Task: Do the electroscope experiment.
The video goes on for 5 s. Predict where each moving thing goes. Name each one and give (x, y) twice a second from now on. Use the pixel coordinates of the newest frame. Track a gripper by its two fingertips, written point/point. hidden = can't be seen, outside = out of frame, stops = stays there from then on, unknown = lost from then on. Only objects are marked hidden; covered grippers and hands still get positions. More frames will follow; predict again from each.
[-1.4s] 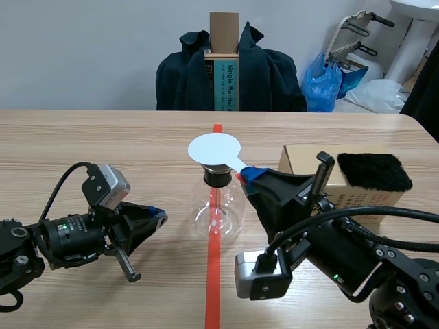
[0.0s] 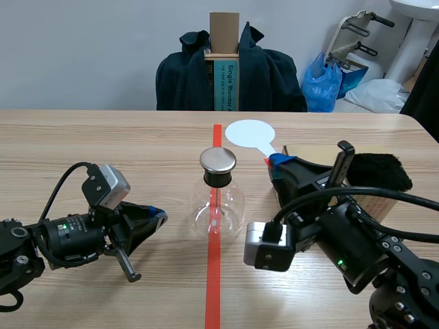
white round paddle with red-taped handle: (255, 141) (284, 135) (259, 141) (239, 148) (224, 155) (242, 148) (260, 141) (258, 142) (225, 154) (244, 147) (265, 139)
robot's right gripper: (275, 159)/(275, 158) (302, 151)/(303, 150) (276, 159)/(276, 158) (249, 172)/(249, 171) (247, 173)/(247, 172) (277, 158)/(277, 157) (303, 151)/(303, 150) (266, 163)/(266, 162) (248, 173)/(248, 172) (250, 172)/(250, 171) (283, 156)/(283, 155)

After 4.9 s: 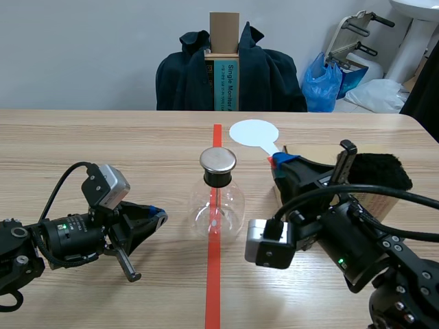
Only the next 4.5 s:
white round paddle with red-taped handle: (259, 141) (293, 135) (321, 145) (331, 161) (327, 167) (324, 169) stops
robot's left gripper: (165, 216)/(165, 216) (165, 216)/(165, 216) (165, 216)/(165, 216) (164, 216)/(164, 216) (164, 217)/(164, 217) (164, 217)/(164, 217) (133, 198)/(153, 230) (93, 180)/(121, 239) (89, 180)/(121, 233) (89, 175)/(123, 228)
robot's right gripper: (276, 158)/(277, 157) (304, 151)/(304, 150) (336, 171)/(337, 170) (345, 173)/(346, 172) (337, 185)/(338, 184) (331, 195)/(345, 170) (330, 206)/(355, 167) (410, 165)/outside outside (400, 114)/outside

